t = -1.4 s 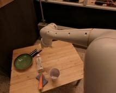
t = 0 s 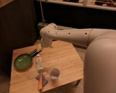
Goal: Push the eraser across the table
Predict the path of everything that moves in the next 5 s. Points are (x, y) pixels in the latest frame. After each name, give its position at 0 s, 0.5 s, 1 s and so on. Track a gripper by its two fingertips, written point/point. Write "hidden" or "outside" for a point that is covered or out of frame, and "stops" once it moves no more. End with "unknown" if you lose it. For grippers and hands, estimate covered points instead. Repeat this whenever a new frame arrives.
robot's right gripper: (37, 51)/(50, 47) (37, 51)/(49, 47) (32, 47)/(43, 43) (28, 40)/(32, 39) (28, 38)/(28, 38) (26, 40)/(26, 40) (26, 44)/(26, 43) (27, 47)/(27, 46) (27, 49)/(28, 48) (28, 49)/(29, 49) (31, 50)/(31, 50)

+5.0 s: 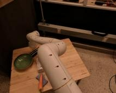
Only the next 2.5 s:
black striped eraser: (36, 52) (38, 53) (41, 55) (43, 56) (46, 58) (49, 60)
small white bottle: (40, 64) (40, 64) (40, 66) (40, 67) (41, 68) (42, 70)
blue-grey cloth: (42, 80) (42, 80) (41, 80) (40, 81) stops
robot's right gripper: (31, 50)/(31, 50) (34, 52)/(34, 51) (37, 52)/(37, 52) (39, 54)/(39, 54) (42, 56)/(42, 56) (45, 58)/(46, 57)

